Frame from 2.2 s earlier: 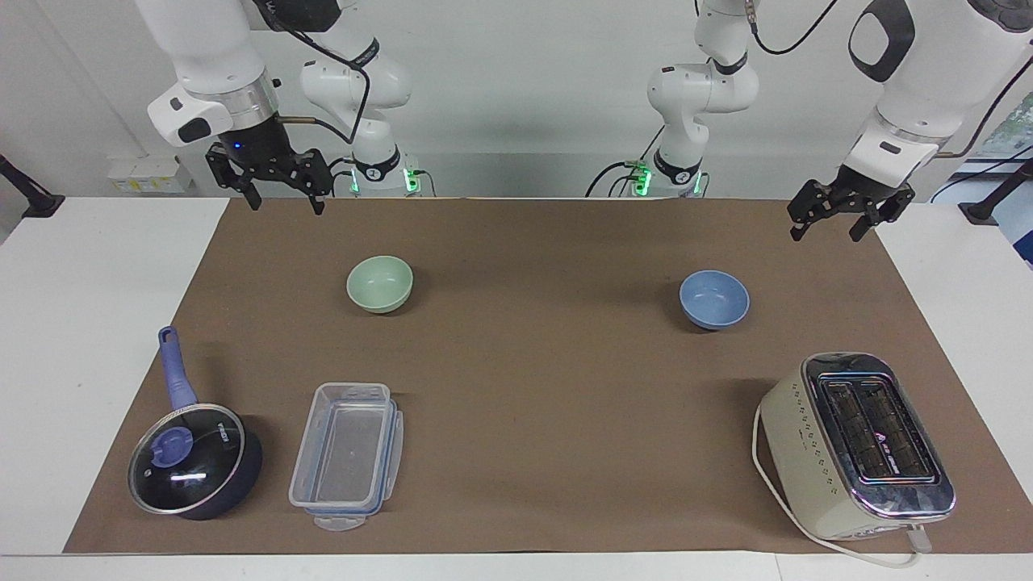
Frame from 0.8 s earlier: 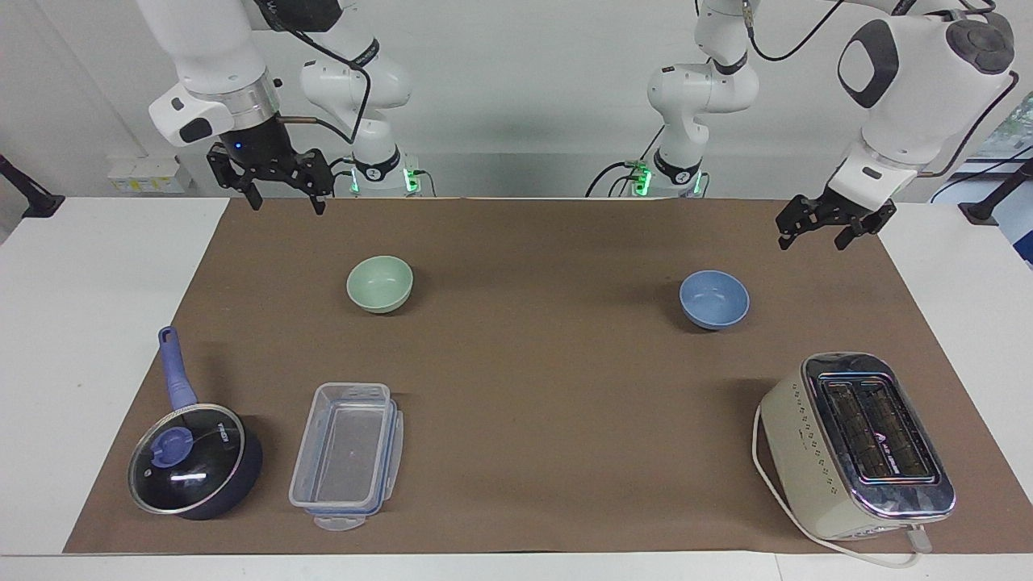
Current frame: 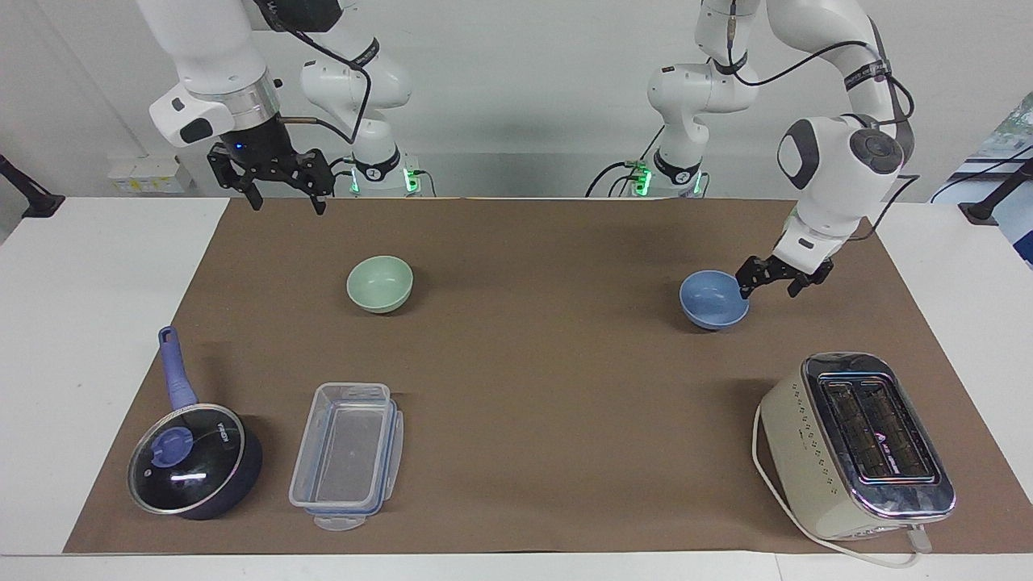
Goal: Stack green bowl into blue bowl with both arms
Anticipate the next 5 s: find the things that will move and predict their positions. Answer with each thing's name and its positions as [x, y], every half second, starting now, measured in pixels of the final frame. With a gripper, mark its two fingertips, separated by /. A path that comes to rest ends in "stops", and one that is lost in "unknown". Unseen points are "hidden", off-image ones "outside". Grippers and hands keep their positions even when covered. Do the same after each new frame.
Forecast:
blue bowl: [713, 300] [713, 300] [715, 300] [726, 297] [717, 290] [654, 281] [592, 279] [546, 281] stops
robot's left gripper: [750, 295]/[795, 292] [734, 310]/[775, 306] [739, 314]/[756, 313] [755, 307]/[757, 307] [753, 292]/[755, 292] [680, 286]/[682, 286] [607, 281]/[609, 281] [570, 288]/[578, 289] [576, 293]/[617, 294] [659, 291]/[707, 292] [749, 279]/[800, 281]
robot's right gripper: [260, 205]/[319, 209] [260, 205]/[319, 209] [261, 205]/[319, 209] [261, 205]/[319, 209] [261, 205]/[319, 209] [261, 205]/[319, 209] [261, 205]/[319, 209] [260, 205]/[319, 209] [260, 205]/[319, 209] [264, 208]/[322, 213] [294, 236]/[344, 240]

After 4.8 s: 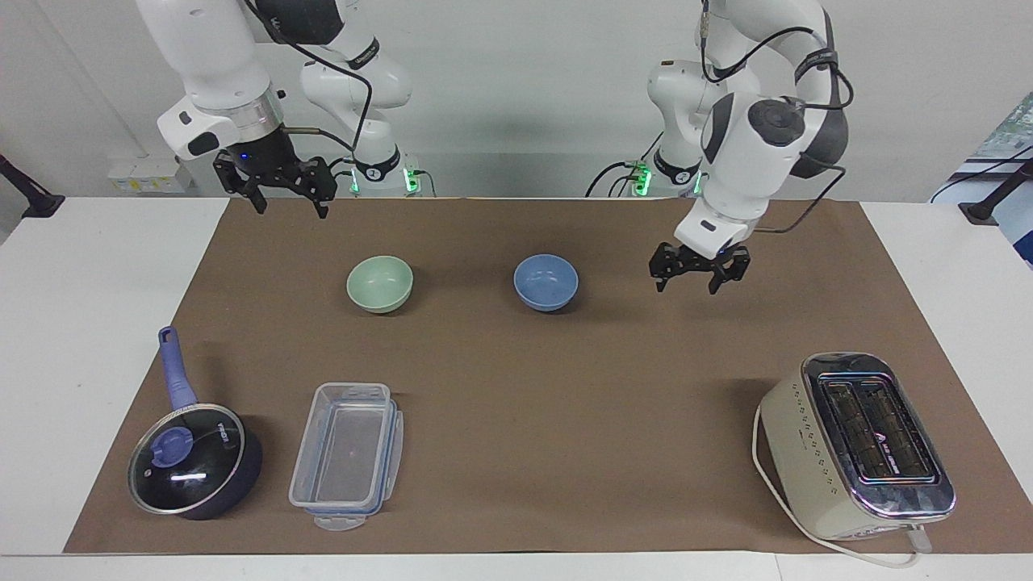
green bowl: [379, 284] [379, 284] [379, 284] [379, 284] [379, 284] [381, 284] [417, 271] [479, 254] [519, 249] [540, 260] [547, 268]
robot's left gripper: [707, 287]/[757, 288] [782, 267]/[835, 268] [829, 235]/[883, 233] stops
robot's right gripper: [279, 223]/[333, 227] [307, 249]/[354, 253] [325, 272]/[368, 275] [332, 278]/[373, 281] [335, 280]/[372, 282] [349, 284]/[360, 285] [377, 271]/[379, 271] [455, 248]/[456, 248] [499, 251]/[501, 251] [508, 262]/[510, 262] [514, 268]/[516, 268]

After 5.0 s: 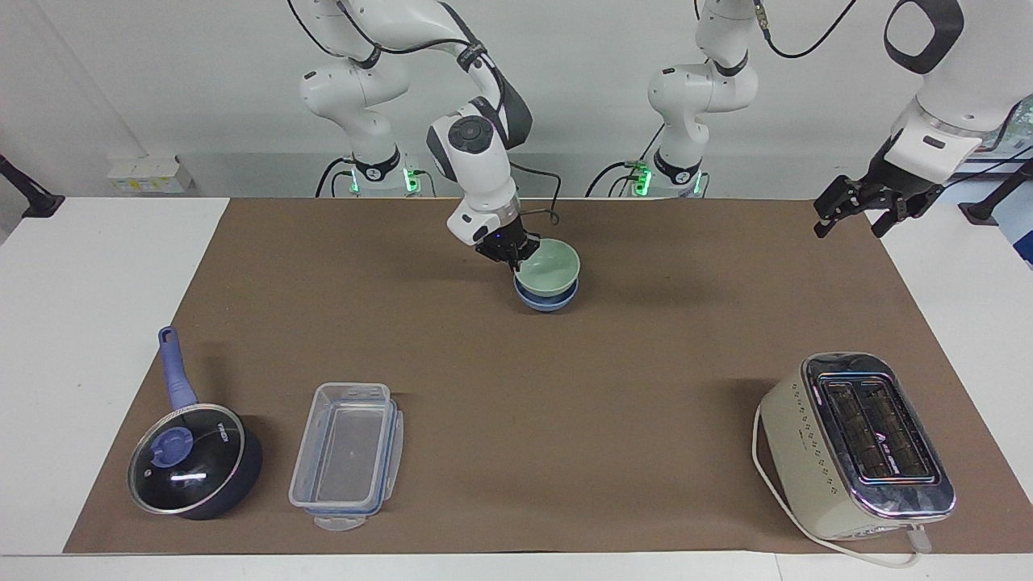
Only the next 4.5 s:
robot's right gripper: [514, 267]/[516, 267] [514, 270]/[518, 269] [507, 268]/[529, 266] [432, 268]/[477, 269] [331, 249]/[380, 254] [251, 198]/[307, 206] [242, 201]/[300, 210] [251, 200]/[309, 208] [261, 193]/[318, 201] [262, 192]/[319, 200]

